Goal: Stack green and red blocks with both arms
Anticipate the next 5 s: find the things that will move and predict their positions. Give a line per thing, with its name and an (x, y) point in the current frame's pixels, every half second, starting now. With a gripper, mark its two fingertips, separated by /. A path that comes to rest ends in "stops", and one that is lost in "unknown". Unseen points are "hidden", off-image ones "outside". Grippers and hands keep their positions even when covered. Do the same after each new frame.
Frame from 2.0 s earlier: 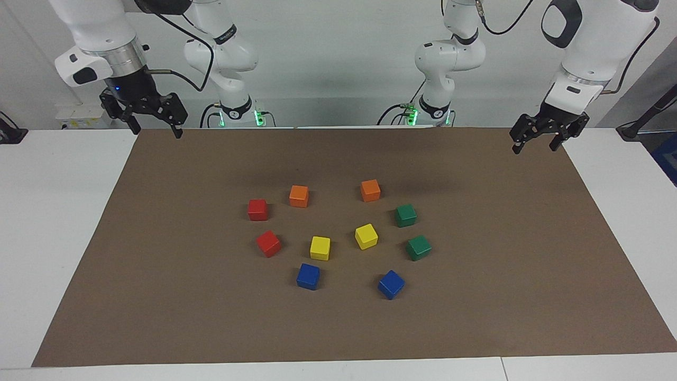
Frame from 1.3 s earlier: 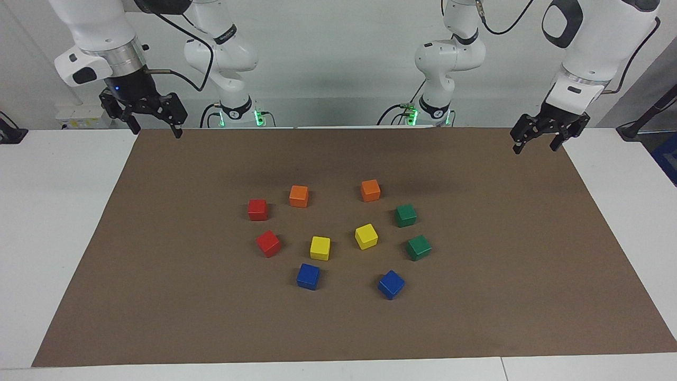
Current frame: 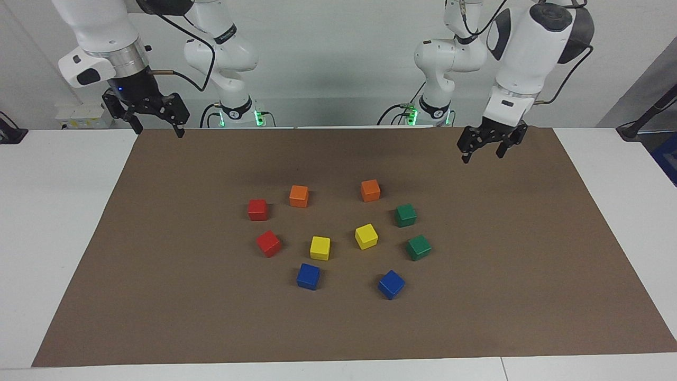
red cube: (258, 210) (258, 210) (258, 210) (258, 210) (258, 210) (258, 210) (258, 210) (257, 210) (231, 215) (195, 227) (183, 237)
green cube: (405, 215) (405, 215) (405, 215) (405, 215) (405, 215) (404, 216) (409, 219) (463, 213) (514, 206) (529, 208) (527, 213)
robot's left gripper: (468, 161)/(499, 156) (427, 180)/(456, 176) (409, 206)/(436, 201) (396, 213)/(423, 208) (386, 214)/(412, 210) (390, 215)/(411, 212) (396, 218)/(411, 216) (449, 215)/(465, 212) (509, 202)/(525, 201) (516, 206)/(531, 205) (515, 213)/(531, 212)
robot's right gripper: (141, 131)/(180, 135) (166, 131)/(205, 134) (215, 161)/(251, 162) (234, 194)/(266, 198) (238, 200)/(267, 203) (240, 205)/(268, 207) (240, 210)/(268, 211) (245, 213)/(269, 214) (236, 215)/(253, 215) (184, 230)/(202, 229) (174, 242)/(192, 240)

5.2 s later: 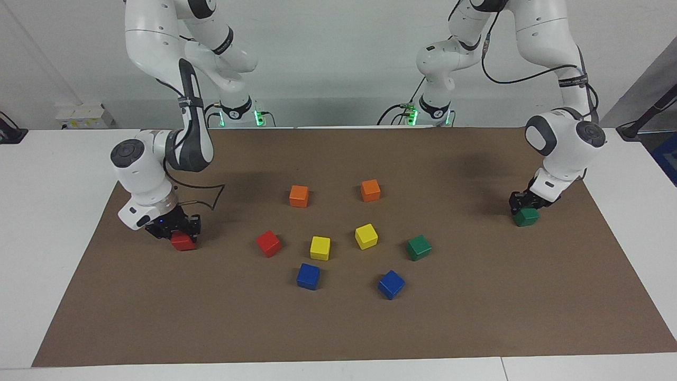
red cube: (269, 243) (269, 243) (269, 243) (269, 243) (269, 243) (269, 243) (269, 243) (269, 243) (269, 243) (269, 243) (250, 238)
green cube: (419, 248) (419, 248) (419, 248) (419, 248) (419, 248) (419, 248) (419, 248) (419, 247) (420, 247) (475, 234) (539, 208)
robot's left gripper: (515, 213)/(530, 212) (512, 212)/(537, 212) (528, 206)/(559, 209) (478, 221)/(507, 215) (436, 244)/(461, 232) (422, 256)/(444, 242) (412, 256)/(434, 240) (409, 255)/(427, 242) (410, 252)/(422, 243) (460, 238)/(475, 232) (529, 206)/(546, 205)
robot's right gripper: (176, 243)/(194, 241) (177, 243)/(195, 241) (167, 240)/(199, 236) (213, 217)/(248, 213) (250, 221)/(282, 222) (250, 231)/(280, 238) (248, 236)/(274, 246) (252, 238)/(276, 250) (256, 240)/(279, 252) (259, 243)/(277, 252) (250, 239)/(266, 244)

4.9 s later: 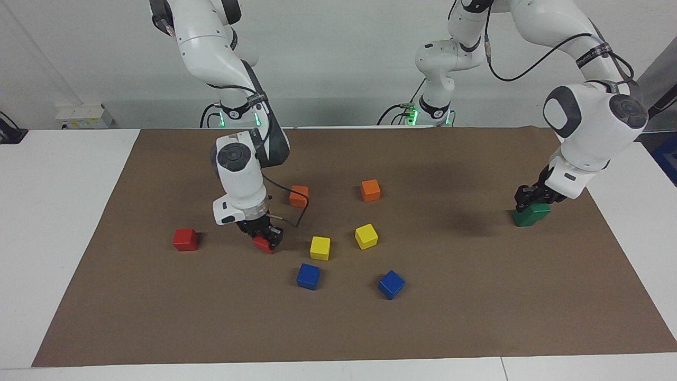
red cube: (264, 241) (198, 226) (170, 228) (171, 230) (174, 232) stops
robot's left gripper: (520, 210)/(538, 208) (534, 207)/(550, 206) (528, 208)/(543, 206) (526, 210)/(542, 208) (524, 211)/(540, 209) (524, 211)/(539, 209) (521, 211)/(542, 208) (523, 209)/(549, 205) (537, 201)/(566, 198) (538, 180)/(570, 177) (526, 158)/(558, 154)
robot's right gripper: (257, 242)/(272, 248) (189, 229)/(209, 231) (163, 232)/(183, 231) (165, 234)/(184, 234) (167, 236)/(186, 236) (171, 235)/(189, 235) (171, 235)/(189, 234) (170, 235)/(189, 235) (170, 236)/(188, 236) (162, 235)/(192, 235) (161, 235)/(194, 234)

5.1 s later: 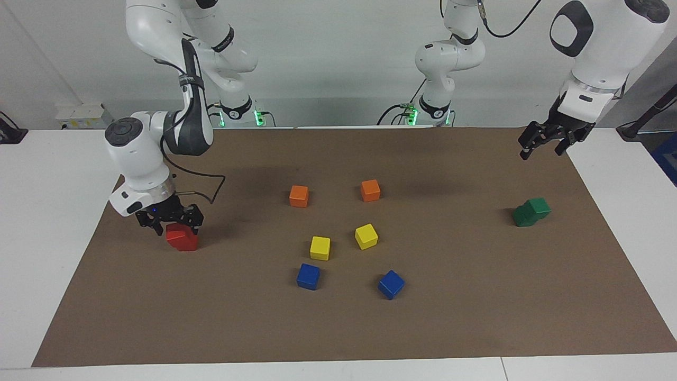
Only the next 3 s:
robot's left gripper: (526, 157)/(558, 153) (516, 153)/(549, 150) (515, 152)/(548, 148) (513, 151)/(546, 148) (506, 150)/(540, 147) stops
robot's right gripper: (162, 233)/(195, 232) (169, 185)/(208, 184) (167, 136)/(207, 135) (166, 139)/(206, 138) (164, 141)/(203, 139) (157, 142)/(196, 141) (155, 139)/(193, 139)

